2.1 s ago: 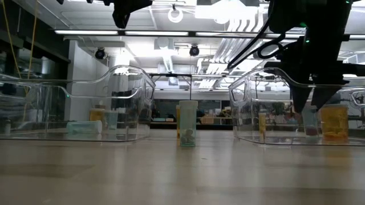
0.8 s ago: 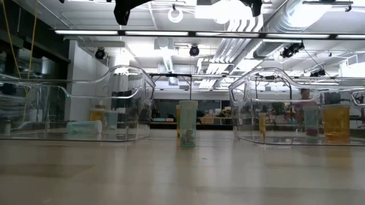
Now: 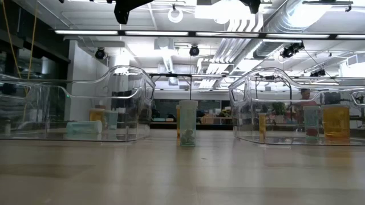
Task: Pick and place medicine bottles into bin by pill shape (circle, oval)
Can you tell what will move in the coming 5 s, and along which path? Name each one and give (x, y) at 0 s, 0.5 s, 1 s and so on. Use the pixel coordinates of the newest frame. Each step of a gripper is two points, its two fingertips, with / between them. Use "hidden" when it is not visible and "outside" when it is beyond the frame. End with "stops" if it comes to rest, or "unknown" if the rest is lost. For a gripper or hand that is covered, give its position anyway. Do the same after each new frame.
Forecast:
large amber pill bottle: (98, 118) (98, 118) (98, 118) (98, 118) (98, 118) (98, 118) (97, 117) (97, 110) (108, 88) (140, 50) (166, 26)
robot's left gripper: outside (137, 29)/(143, 22) (100, 78)/(110, 76) (100, 101)/(113, 99) (97, 101)/(111, 101) (88, 110)/(104, 111) (89, 112)/(103, 112) (92, 111)/(101, 112) (98, 77)/(106, 74) (136, 47)/(140, 39) (163, 26)/(166, 14)
robot's right gripper: outside outside outside outside/(222, 0) outside/(222, 2) outside/(223, 3) outside/(223, 3) outside/(223, 4) outside outside/(201, 13) (187, 11)/(191, 33)

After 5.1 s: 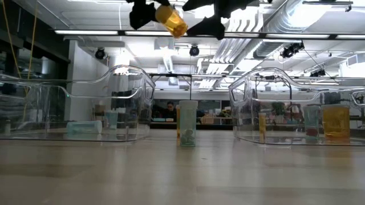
large amber pill bottle: (171, 21) (183, 9) (181, 10) (183, 7) (185, 3) (217, 0) (236, 15) (232, 10) (257, 38) (280, 87) (283, 102)
robot's left gripper: (166, 21)/(168, 7) (176, 9)/outside (174, 11)/outside (174, 11)/outside (175, 2)/outside outside outside outside outside outside outside
robot's right gripper: (183, 11)/(186, 33) (174, 2)/(175, 27) outside/(173, 19) (173, 3)/(173, 17) outside/(177, 11) outside/(207, 6) (226, 14)/(227, 27) (223, 5)/(223, 20) (249, 39)/(249, 52) (276, 95)/(270, 98) (284, 113)/(276, 114)

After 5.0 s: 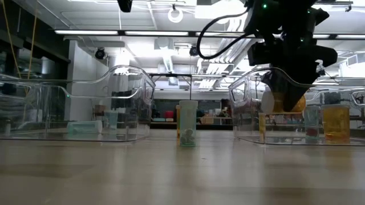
large amber pill bottle: (283, 102) (287, 122) (287, 126) stops
robot's left gripper: outside outside outside outside (153, 1)/outside (153, 2)/outside (177, 9)/outside (199, 64)/(198, 55) (198, 103)/(199, 104) (191, 110)/(189, 112) (193, 109)/(192, 110)
robot's right gripper: (284, 113)/(276, 114) (286, 113)/(276, 115) (268, 68)/(262, 75) (223, 7)/(225, 21) outside/(224, 13) outside/(224, 13) outside/(224, 14) (222, 4)/(226, 17) stops

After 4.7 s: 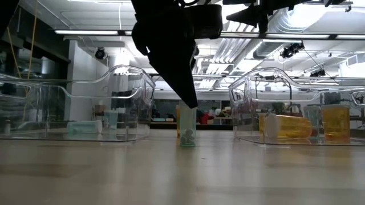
teal bottle with pale pills: (188, 123) (188, 123) (187, 104) (186, 57) (184, 20) hidden hidden (102, 59) (102, 91) (102, 114) (102, 117)
robot's left gripper: (196, 108)/(195, 109) (193, 113)/(192, 115) (193, 117)/(193, 119) (190, 107)/(190, 107) outside outside outside (111, 38)/(107, 34) (111, 95)/(106, 94) (110, 115)/(105, 115) (112, 111)/(102, 109)
robot's right gripper: (222, 4)/(226, 17) (222, 4)/(226, 17) (222, 4)/(226, 18) (222, 4)/(226, 18) outside/(224, 14) outside/(222, 1) outside outside/(222, 0) outside/(222, 4) stops

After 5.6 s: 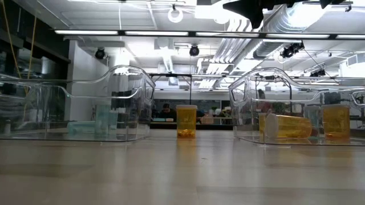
slim amber pill bottle: (262, 124) (262, 124) (262, 124) (262, 124) (262, 124) (262, 124) (262, 124) (262, 122) (237, 82) (198, 25) (184, 8)
robot's left gripper: outside outside outside outside outside outside outside outside outside (166, 18)/outside (180, 28)/(182, 7)
robot's right gripper: outside/(222, 6) outside/(222, 6) (222, 11)/(228, 27) (252, 89)/(264, 90) (252, 108)/(266, 109) (251, 117)/(265, 117) (252, 117)/(266, 117) (256, 117)/(262, 117) (232, 77)/(237, 79) (199, 15)/(201, 21) outside/(187, 5)

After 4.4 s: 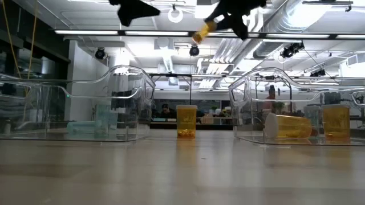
slim amber pill bottle: (204, 32) (186, 11) (181, 6) (181, 6) (180, 6) (150, 2) (126, 12) (106, 31) (87, 50) (76, 73) (71, 98)
robot's left gripper: (160, 13)/outside (179, 27)/(181, 7) (187, 20)/(189, 0) (188, 15)/(189, 5) (187, 14)/(188, 7) (160, 12)/(161, 6) outside outside (124, 18)/(121, 10) (79, 92)/(74, 89) (71, 120)/(65, 119)
robot's right gripper: (206, 25)/(208, 31) (186, 2)/(187, 8) outside/(185, 1) outside/(185, 1) outside/(185, 5) outside/(192, 5) outside/(199, 6) outside/(199, 2) outside/(199, 3) outside/(199, 5) outside/(200, 7)

